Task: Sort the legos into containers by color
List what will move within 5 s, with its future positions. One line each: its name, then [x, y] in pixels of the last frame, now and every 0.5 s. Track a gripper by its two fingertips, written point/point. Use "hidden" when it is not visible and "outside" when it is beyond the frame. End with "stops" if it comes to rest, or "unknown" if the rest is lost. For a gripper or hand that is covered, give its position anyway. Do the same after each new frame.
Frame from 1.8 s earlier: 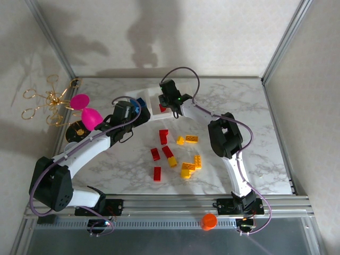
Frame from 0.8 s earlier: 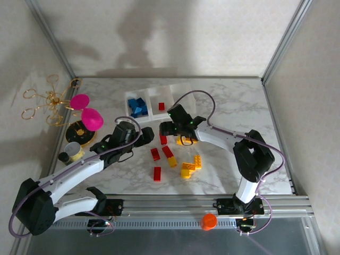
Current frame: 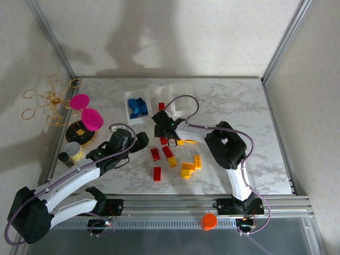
robot's left gripper: [128, 143]/[144, 136] [127, 143]/[143, 136] [127, 141]/[143, 134] [127, 132]/[143, 124] [128, 129]/[144, 121] [129, 132]/[145, 124] [127, 142]/[143, 135] [128, 146]/[143, 139] [128, 146]/[143, 139] [129, 139]/[145, 132] [131, 132]/[147, 125]
robot's right gripper: [159, 132]/[170, 132] [158, 130]/[167, 130] [158, 124]/[166, 124] [157, 99]/[165, 98] [155, 98]/[166, 96] [160, 111]/[173, 110] [158, 136]/[169, 135] [160, 138]/[168, 137] [161, 137]/[167, 136] [163, 113]/[168, 112] [161, 99]/[166, 99]

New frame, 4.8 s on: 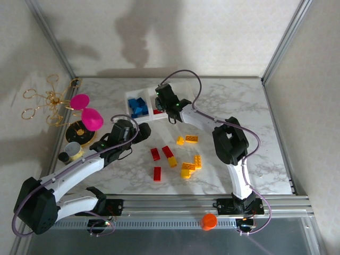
red brick: [167, 152] [167, 152] [167, 152] [167, 152] [167, 152] [167, 152] hidden hidden hidden hidden [156, 105]
robot's left gripper: [130, 134]/[146, 127] [132, 131]/[148, 123] [133, 130]/[149, 123] [133, 136]/[148, 129] [130, 144]/[145, 137] [130, 147]/[145, 140] [129, 147]/[144, 140] [130, 145]/[145, 138] [132, 138]/[147, 131] [130, 131]/[145, 123] [130, 129]/[145, 122]
robot's right gripper: [161, 101]/[165, 100] [160, 97]/[168, 95] [161, 96]/[171, 94] [163, 120]/[174, 118] [162, 145]/[172, 142] [162, 152]/[171, 149] [165, 153]/[170, 150] [164, 144]/[169, 142] [162, 115]/[167, 114] [161, 103]/[166, 102] [154, 97]/[162, 96]

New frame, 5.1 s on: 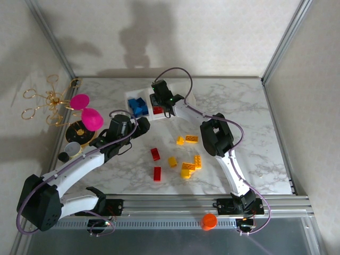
red brick: [155, 154] [155, 154] [155, 154] [155, 154] hidden hidden hidden hidden hidden hidden [165, 103]
robot's left gripper: [130, 129]/[145, 121] [129, 129]/[144, 121] [126, 141]/[141, 134] [123, 147]/[138, 139] [121, 149]/[137, 140] [122, 148]/[137, 140] [126, 139]/[142, 131] [131, 132]/[146, 124] [131, 131]/[146, 123] [131, 130]/[146, 121] [125, 139]/[140, 131]
robot's right gripper: [154, 98]/[162, 96] [160, 106]/[170, 104] [153, 139]/[165, 136] [148, 153]/[160, 150] [153, 155]/[159, 153] [153, 149]/[158, 147] [161, 119]/[166, 118] [164, 102]/[169, 101] [158, 99]/[166, 97] [161, 100]/[171, 99] [162, 136]/[173, 134]

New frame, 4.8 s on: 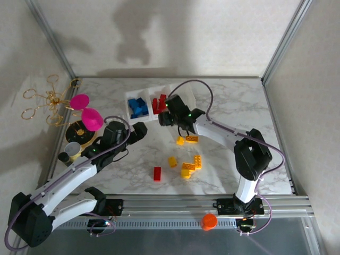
red brick: [157, 174] [157, 174] [157, 174] [158, 174] [159, 164] hidden hidden [158, 105] stops
robot's left gripper: [128, 134]/[143, 126] [122, 145]/[137, 137] [118, 150]/[133, 142] [118, 152]/[133, 143] [118, 151]/[133, 143] [122, 142]/[136, 133] [125, 135]/[140, 126] [126, 133]/[141, 125] [128, 133]/[143, 125] [131, 142]/[145, 135] [130, 142]/[144, 134]
robot's right gripper: [162, 118]/[174, 116] [156, 156]/[167, 154] [152, 172]/[164, 169] [154, 173]/[160, 171] [155, 162]/[161, 161] [161, 120]/[166, 119] [158, 100]/[162, 99] [155, 97]/[164, 95] [164, 103]/[175, 101] [172, 134]/[183, 130] [169, 139]/[180, 135]

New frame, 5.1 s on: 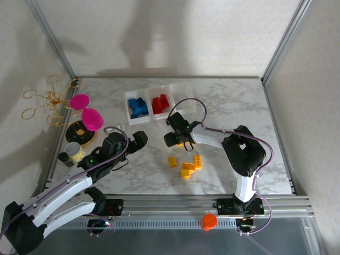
small yellow brick: [180, 142] hidden hidden hidden hidden [183, 99] [184, 98] [185, 97] [185, 97] [185, 97] hidden
robot's left gripper: [130, 142]/[144, 134] [130, 142]/[144, 134] [131, 142]/[145, 134] [134, 134]/[149, 126] [137, 129]/[152, 121] [137, 128]/[152, 121] [137, 128]/[153, 121] [139, 139]/[154, 133] [141, 142]/[156, 136] stops
robot's right gripper: [169, 141]/[179, 136] [175, 146]/[182, 143] [174, 141]/[180, 138] [174, 106]/[180, 106] [173, 93]/[179, 92] [176, 91]/[185, 90] [182, 94]/[194, 93] [192, 127]/[206, 130] [185, 135]/[199, 138] [184, 133]/[193, 134] [186, 132]/[191, 133]

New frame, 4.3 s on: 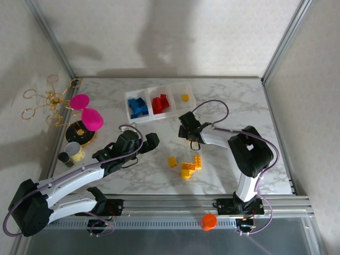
long yellow brick: [192, 137] hidden hidden hidden hidden [182, 104] [183, 103] [183, 103] [183, 103] [183, 103] hidden
robot's left gripper: [141, 143]/[156, 137] [141, 143]/[156, 138] [141, 137]/[156, 131] [138, 127]/[153, 120] [137, 126]/[153, 118] [138, 125]/[154, 118] [133, 135]/[148, 128] [130, 147]/[145, 140] [129, 150]/[144, 142] [129, 148]/[144, 140] [135, 135]/[150, 128]
robot's right gripper: [183, 132]/[195, 134] [187, 133]/[191, 133] [186, 125]/[190, 125] [180, 99]/[184, 100] [178, 93]/[184, 92] [179, 94]/[189, 94] [174, 130]/[187, 128] [168, 160]/[180, 156] [169, 164]/[177, 161] [169, 153]/[175, 151] [180, 110]/[185, 110]

